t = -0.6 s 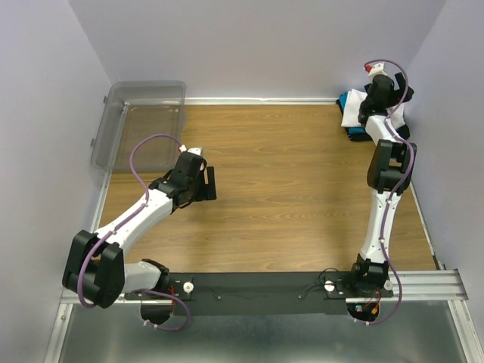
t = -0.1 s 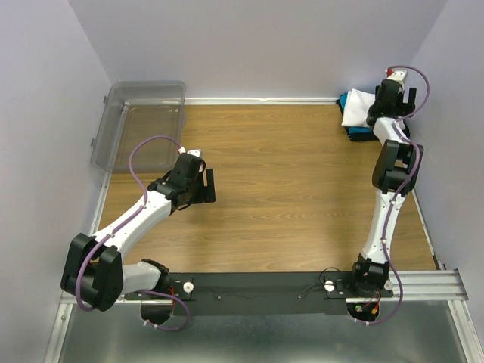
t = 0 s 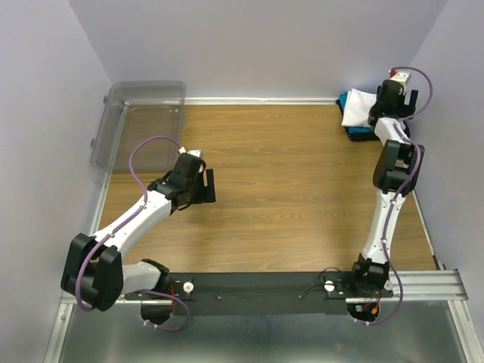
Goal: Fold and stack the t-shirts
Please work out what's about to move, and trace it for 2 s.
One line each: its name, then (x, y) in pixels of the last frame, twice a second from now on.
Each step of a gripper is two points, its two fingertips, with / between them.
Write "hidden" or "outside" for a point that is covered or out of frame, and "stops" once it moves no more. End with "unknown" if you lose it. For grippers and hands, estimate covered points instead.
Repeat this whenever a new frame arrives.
robot's left gripper: (194, 197)/(214, 196) (195, 199)/(215, 198) (191, 180)/(212, 178) (147, 151)/(172, 142) (130, 170)/(153, 156)
robot's right gripper: (391, 106)/(412, 110) (387, 114)/(407, 122) (398, 78)/(424, 88) (415, 97)/(449, 108) (404, 141)/(439, 151)

